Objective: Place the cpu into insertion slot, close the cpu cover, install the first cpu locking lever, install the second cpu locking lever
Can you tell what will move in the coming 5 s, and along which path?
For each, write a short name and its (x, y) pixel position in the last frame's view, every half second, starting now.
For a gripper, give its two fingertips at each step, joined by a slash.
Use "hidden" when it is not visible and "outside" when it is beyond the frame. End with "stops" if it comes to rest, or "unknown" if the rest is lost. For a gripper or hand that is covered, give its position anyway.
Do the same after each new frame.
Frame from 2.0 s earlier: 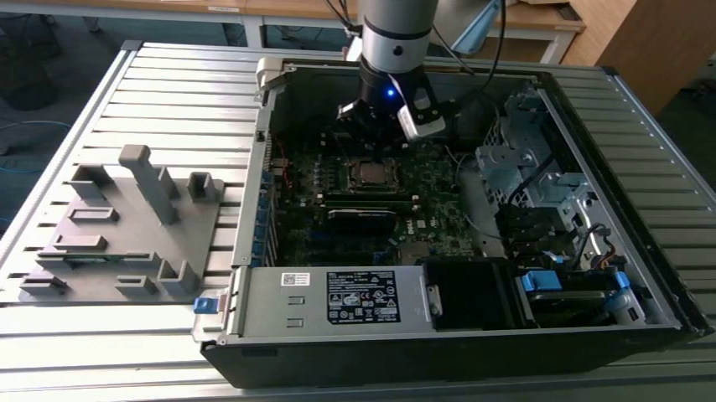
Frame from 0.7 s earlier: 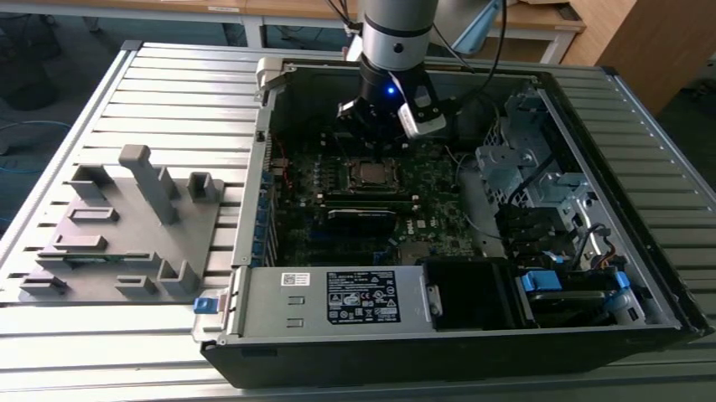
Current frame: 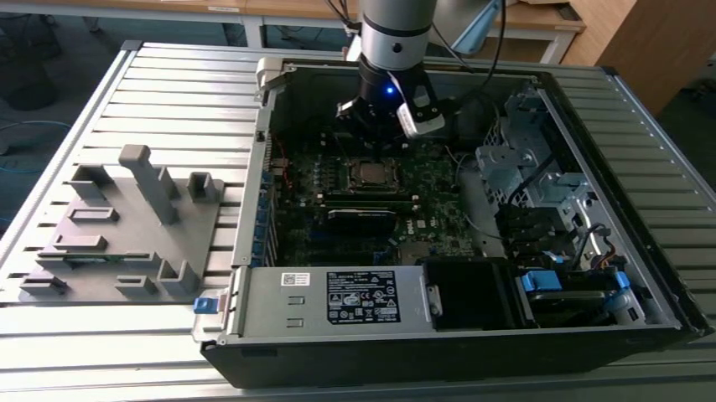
gripper: (379, 157)/(379, 157) (378, 157)/(377, 157) (377, 157)/(377, 157) (378, 156)/(377, 156) (378, 155)/(377, 155) (378, 155)/(377, 155) (376, 156)/(375, 156) (371, 156)/(370, 156) (366, 157)/(365, 157) stops

